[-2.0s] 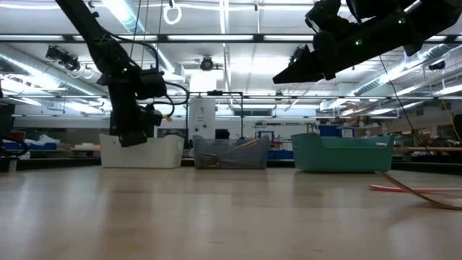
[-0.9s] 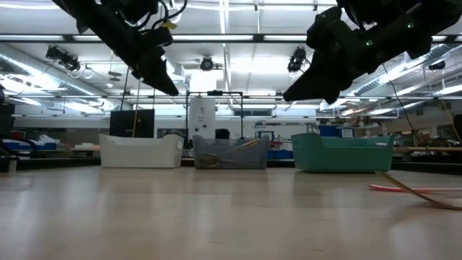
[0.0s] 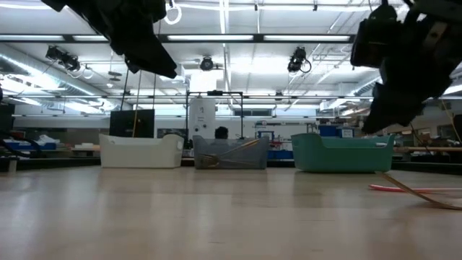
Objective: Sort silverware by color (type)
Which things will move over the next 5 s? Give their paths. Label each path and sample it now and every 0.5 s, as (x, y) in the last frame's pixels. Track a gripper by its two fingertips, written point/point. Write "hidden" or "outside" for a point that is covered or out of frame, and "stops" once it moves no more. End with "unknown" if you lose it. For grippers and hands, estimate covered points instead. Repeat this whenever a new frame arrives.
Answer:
pink-handled white plastic fork: (435, 190) (435, 190) (435, 190) (436, 190) (434, 178) (418, 147) (392, 130) (373, 125) (360, 121) (352, 122) (343, 124)
robot's left gripper: (175, 76)/(175, 69) (171, 73)/(170, 64) (167, 74)/(166, 65) (167, 75)/(166, 67) (170, 73)/(169, 64) (178, 64)/(177, 57) (182, 62)/(181, 57) (180, 66)/(177, 63) stops
robot's right gripper: (364, 128)/(362, 131) (409, 146)/(406, 147) outside outside outside (440, 151)/(439, 151) (390, 125)/(389, 125) (370, 118)/(369, 118) (365, 122)/(365, 122) (354, 125)/(353, 125) (340, 134)/(339, 134)

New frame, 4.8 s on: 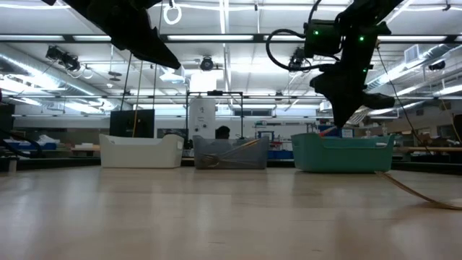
robot's left gripper: (179, 66)/(176, 62) (178, 68)/(175, 64) (178, 68)/(175, 64) (178, 68)/(175, 64) (175, 71)/(172, 68) (175, 72)/(172, 68) (193, 48)/(193, 42) (205, 20)/(205, 15) (211, 9)/(212, 4) (220, 31)/(223, 27) (222, 33)/(225, 30)
robot's right gripper: (339, 127)/(338, 127) (342, 144)/(341, 144) (344, 156)/(341, 154) (344, 154)/(337, 149) (339, 140)/(333, 136) (356, 131)/(351, 129) (360, 111)/(362, 118) (358, 81)/(362, 92) (372, 90)/(376, 100) (345, 78)/(349, 92) (347, 67)/(351, 82)

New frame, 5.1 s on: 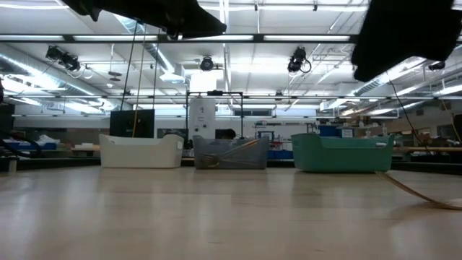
gold metal fork: (453, 205) (453, 205) (453, 205) (453, 205) (453, 203) (437, 187) (386, 131) (336, 86) (296, 62) (262, 38) (258, 17)
robot's left gripper: (223, 32)/(226, 29) (219, 42)/(220, 38) (217, 46)/(218, 42) (215, 51)/(216, 46) (214, 52)/(215, 48) (213, 56)/(214, 52) (212, 60)/(212, 54) (212, 71)/(212, 63) (207, 70)/(207, 63) (225, 41)/(227, 32) (249, 25)/(253, 14)
robot's right gripper: (357, 67)/(360, 81) (411, 83)/(407, 93) outside outside outside (461, 193)/(461, 193) (367, 132)/(367, 132) (295, 80)/(296, 80) (264, 61)/(264, 61) (249, 22)/(249, 23) outside

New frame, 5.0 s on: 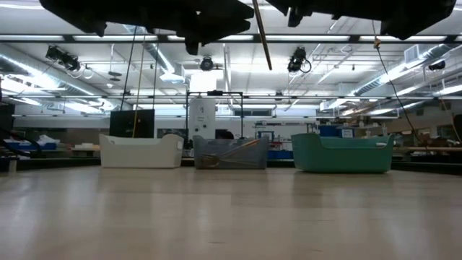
gold metal fork: (258, 17) (258, 12) (258, 14) (253, 16) (239, 16) (204, 20) (185, 31) (190, 48) (202, 79) (215, 90) (229, 87)
robot's left gripper: (249, 25)/(253, 14) (267, 15)/(272, 4) (269, 11)/(270, 9) (264, 13)/(265, 11) (254, 15)/(254, 14) (214, 20)/(215, 19) (188, 49)/(188, 49) (188, 65)/(189, 65) (201, 97)/(202, 97) (215, 112)/(215, 112) (221, 120)/(222, 120)
robot's right gripper: outside outside outside outside outside/(264, 0) (272, 3)/(272, 15) (275, 22)/(275, 32) (270, 49)/(271, 56) (276, 62)/(277, 72) (275, 86)/(276, 95) (276, 84)/(278, 93)

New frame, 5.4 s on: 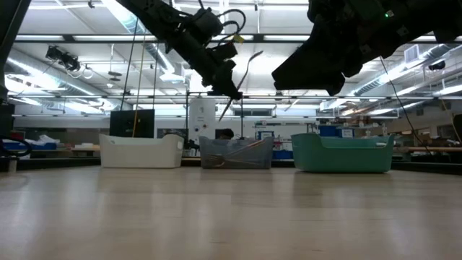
gold metal fork: (240, 84) (230, 106) (221, 128) (218, 140) (220, 145) (221, 148) (220, 149) (220, 150) (217, 153) (214, 154) (213, 154)
translucent gray bin: (236, 153) (228, 153) (220, 153) (217, 152) (217, 152) (217, 152) (217, 152) (217, 152) (214, 152) stops
robot's left gripper: (239, 99)/(240, 99) (231, 133)/(231, 134) (214, 146)/(215, 147) (210, 148)/(212, 148) (218, 144)/(220, 146) (220, 148)/(222, 149) (227, 134)/(228, 134) (228, 151)/(229, 152) (224, 145)/(224, 145) (214, 148)/(215, 149) (213, 138)/(218, 139)

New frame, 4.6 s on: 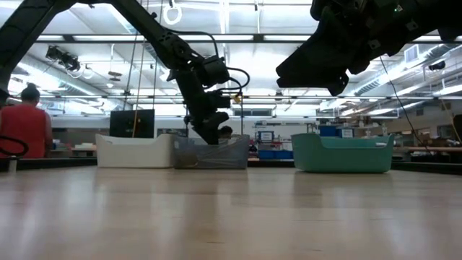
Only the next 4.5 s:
robot's left gripper: (214, 148)/(216, 149) (212, 134)/(216, 135) (221, 121)/(224, 121) (207, 86)/(207, 83) (177, 77)/(175, 72) (154, 86)/(151, 79) (135, 87)/(132, 82) (115, 83)/(114, 81) (87, 47)/(87, 46) (87, 49)/(85, 47)
robot's right gripper: (278, 74)/(278, 85) (278, 74)/(278, 85) (291, 58)/(290, 70) (313, 58)/(308, 69) (326, 69)/(324, 76) (341, 60)/(338, 66) (350, 53)/(346, 59) (359, 41)/(355, 48) (361, 37)/(357, 43) (361, 36)/(357, 42)

